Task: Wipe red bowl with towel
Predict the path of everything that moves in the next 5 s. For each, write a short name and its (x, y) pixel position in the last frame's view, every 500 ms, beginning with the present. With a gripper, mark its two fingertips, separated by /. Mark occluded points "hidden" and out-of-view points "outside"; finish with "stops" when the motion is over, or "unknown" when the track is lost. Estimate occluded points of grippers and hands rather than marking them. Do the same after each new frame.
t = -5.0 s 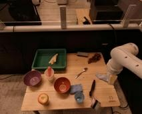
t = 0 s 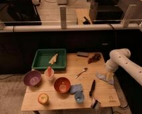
light blue-gray towel: (105, 79) (103, 78) (101, 78) (99, 77) (97, 77) (95, 77) (93, 76) (91, 76) (89, 76) (87, 75) (83, 76)
robot's right gripper: (107, 79)/(102, 66) (106, 80)/(102, 68) (106, 81)/(102, 68) (104, 78)/(102, 71) (104, 74)/(104, 73) (103, 74)/(102, 72) (100, 72)/(99, 71) (96, 71)/(95, 70) (92, 70)/(92, 70) (86, 70)/(86, 69) (85, 69)/(84, 68)

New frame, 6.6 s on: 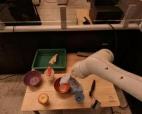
light blue-gray towel: (71, 83) (69, 83) (68, 84) (66, 85) (65, 86) (63, 87) (62, 88) stops
robot's right gripper: (71, 74)/(71, 73) (65, 76)/(64, 75) (60, 80)/(59, 79) (59, 83)/(58, 82) (59, 83)/(58, 82) (59, 83)/(58, 82) (57, 84)/(56, 83) (55, 84)/(54, 83) (54, 85)/(53, 84) stops

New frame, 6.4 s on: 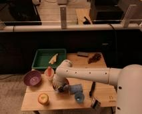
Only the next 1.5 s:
robot's right gripper: (55, 87)/(54, 86) (56, 87)/(55, 86) (58, 87)/(58, 87) (64, 85)/(63, 85)

